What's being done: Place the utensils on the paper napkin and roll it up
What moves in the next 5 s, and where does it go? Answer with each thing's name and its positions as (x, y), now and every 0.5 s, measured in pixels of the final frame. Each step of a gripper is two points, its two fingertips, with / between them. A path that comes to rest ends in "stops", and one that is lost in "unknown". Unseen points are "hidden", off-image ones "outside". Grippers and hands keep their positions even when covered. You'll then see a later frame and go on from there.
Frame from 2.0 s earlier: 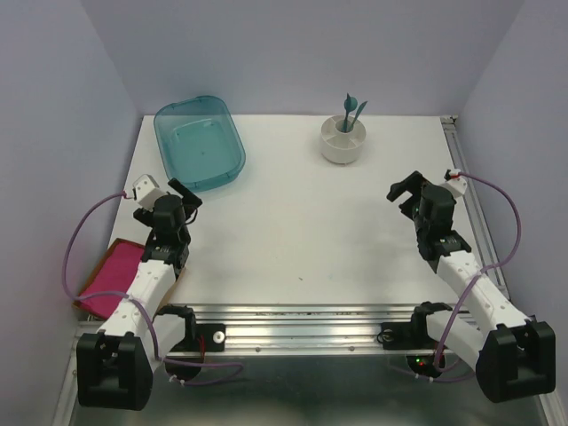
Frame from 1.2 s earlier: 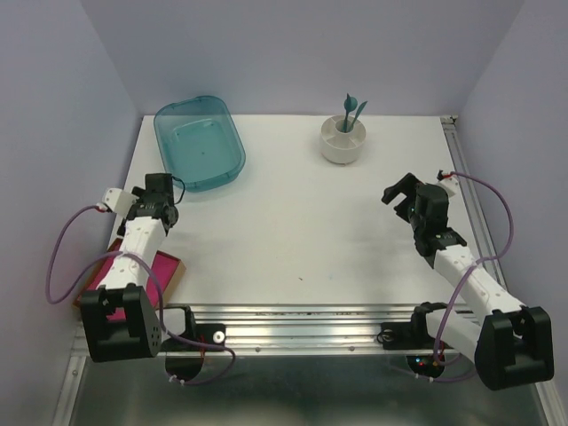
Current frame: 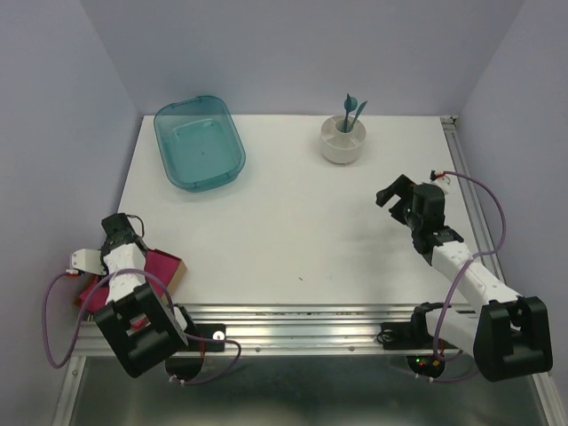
pink paper napkin: (130, 280) (130, 280) (127, 273) (127, 266) (129, 265) (130, 264) (130, 264) (130, 262) (148, 243) (153, 241) (153, 241)
robot's left gripper: (128, 284)/(128, 268) (128, 276)/(128, 276) (124, 265)/(124, 265) (124, 257)/(124, 257) (126, 262)/(126, 256) (123, 262)/(124, 256) (123, 258)/(123, 258) (122, 252)/(122, 252) (147, 225)/(147, 225) (187, 215)/(187, 215) (180, 206)/(180, 205)
robot's right gripper: (381, 192)/(402, 207) (380, 192)/(402, 207) (380, 192)/(402, 207) (380, 192)/(401, 207) (379, 192)/(401, 207) (379, 193)/(400, 208) (378, 193)/(400, 208) (377, 193)/(399, 208) (376, 193)/(398, 208) (376, 193)/(398, 208) (365, 197)/(385, 210)

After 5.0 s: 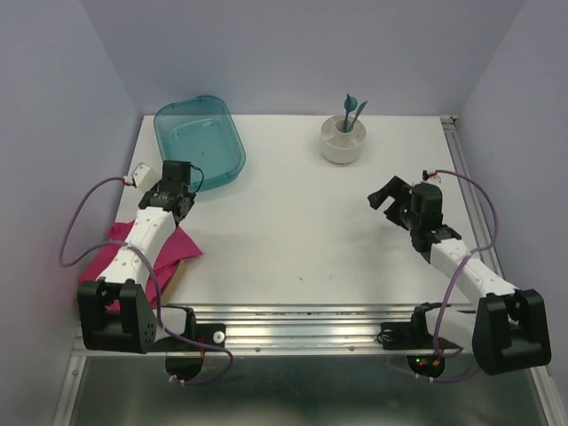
pink paper napkin: (153, 241) (153, 241) (153, 241) (153, 241) (153, 241) (161, 240) (176, 237) (238, 234) (275, 221) (277, 220) (279, 219)
robot's left gripper: (181, 206)/(181, 206) (158, 206)/(165, 197) (144, 235)/(159, 214) (148, 240)/(160, 223) (149, 234)/(158, 222) (154, 240)/(160, 232) (174, 237)/(181, 231) (238, 227)/(247, 221) (264, 203)/(284, 194) (235, 206)/(262, 195) (234, 207)/(261, 197)
robot's right gripper: (368, 196)/(389, 210) (289, 222)/(305, 230) (266, 224)/(283, 233) (268, 223)/(285, 232) (268, 221)/(285, 230) (269, 217)/(285, 226) (270, 215)/(287, 223) (299, 199)/(318, 209) (324, 198)/(345, 209) (312, 205)/(314, 206) (298, 199)/(298, 199)

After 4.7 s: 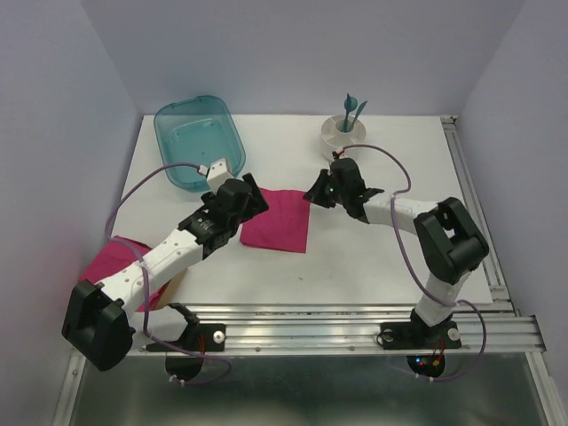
pink paper napkin: (277, 220) (282, 218) (284, 217) (285, 217) (286, 216) (291, 213) (296, 211) (303, 211) stops
robot's left gripper: (235, 209)/(262, 198) (238, 204)/(265, 194) (259, 200)/(286, 196) (261, 201)/(288, 197) (257, 213)/(283, 209) (257, 215)/(283, 210) (256, 210)/(282, 205) (255, 208)/(281, 204) (251, 193)/(277, 190) (244, 183)/(273, 180) (252, 183)/(280, 184)
robot's right gripper: (303, 197)/(303, 197) (305, 200)/(305, 200) (334, 199)/(334, 199) (318, 196)/(325, 198) (312, 190)/(320, 192) (314, 194)/(318, 195) (327, 194)/(327, 194) (346, 207)/(349, 209) (346, 183)/(358, 189) (355, 113)/(369, 119) (358, 113)/(372, 118)

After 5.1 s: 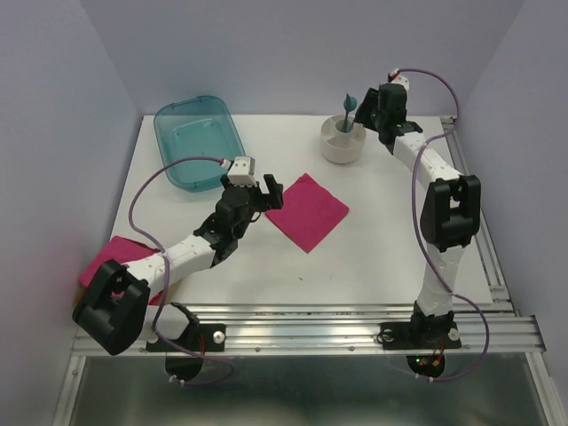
teal plastic knife: (355, 121) (355, 121) (354, 121) (355, 119) (357, 115) (364, 102) (344, 136) (324, 170) (307, 204) stops
robot's left gripper: (253, 184)/(281, 185) (258, 186)/(285, 189) (259, 185)/(286, 188) (262, 185)/(289, 188) (263, 186)/(290, 189) stops
robot's right gripper: (358, 113)/(371, 118) (351, 115)/(363, 118) (353, 118)/(357, 120) (355, 115)/(356, 115) (368, 94)/(368, 94) (365, 93)/(366, 94) (323, 158)/(323, 158) (306, 183)/(306, 183) (306, 193)/(306, 193) (303, 195)/(310, 197) (313, 165)/(320, 166)

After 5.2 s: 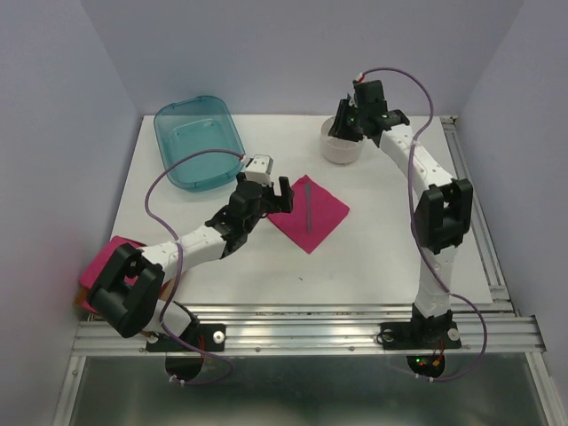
teal plastic spoon: (347, 118) (347, 118) (347, 118) (347, 118) (346, 117) (346, 108) (350, 91) (341, 106) (321, 181) (309, 203) (306, 206)
teal plastic fork: (346, 115) (346, 115) (346, 115) (346, 115) (346, 115) (346, 107) (351, 90) (342, 105) (323, 179) (311, 201) (307, 204)
robot's right gripper: (330, 133)/(338, 135) (341, 117)/(350, 118) (343, 117)/(350, 118) (344, 116)/(352, 116) (346, 114)/(349, 114) (345, 111)/(345, 111) (354, 86)/(355, 86) (344, 96)/(344, 96) (320, 174)/(320, 174) (307, 199)/(307, 199) (304, 200)/(304, 200)

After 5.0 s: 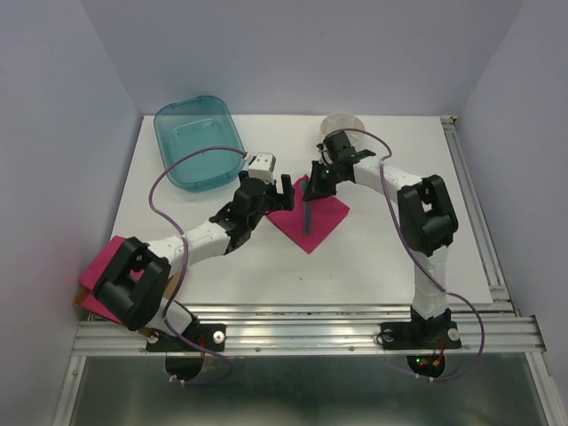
pink paper napkin: (307, 213) (307, 213) (307, 213) (307, 213) (307, 213) (307, 213) (315, 221) (311, 238) stops
teal plastic knife: (309, 208) (309, 208) (309, 208) (309, 208) (309, 208) (309, 208) (318, 216) (313, 237) (313, 237) hidden hidden
teal plastic spoon: (306, 206) (302, 200) (305, 206) (305, 206) (305, 206) (305, 206) (316, 212) (315, 230) (315, 230) hidden (315, 230)
teal plastic fork: (307, 204) (304, 197) (307, 204) (307, 204) (307, 204) (307, 204) (318, 210) (316, 229) (316, 229) hidden (316, 229)
robot's left gripper: (266, 186)/(293, 190) (267, 186)/(293, 190) (266, 186)/(293, 190) (266, 187)/(293, 190) (266, 187)/(293, 191) (266, 187)/(293, 191) (266, 187)/(293, 191) (262, 186)/(290, 188) (259, 191)/(287, 189) (230, 204)/(252, 193) (228, 208)/(249, 197)
robot's right gripper: (304, 200)/(304, 200) (301, 193)/(301, 193) (302, 195)/(308, 196) (306, 191)/(313, 193) (325, 197)/(325, 197) (337, 205)/(337, 205) (348, 221)/(348, 221) (338, 252)/(338, 252) (333, 241)/(339, 242) (292, 255)/(300, 252) (278, 262)/(287, 256)

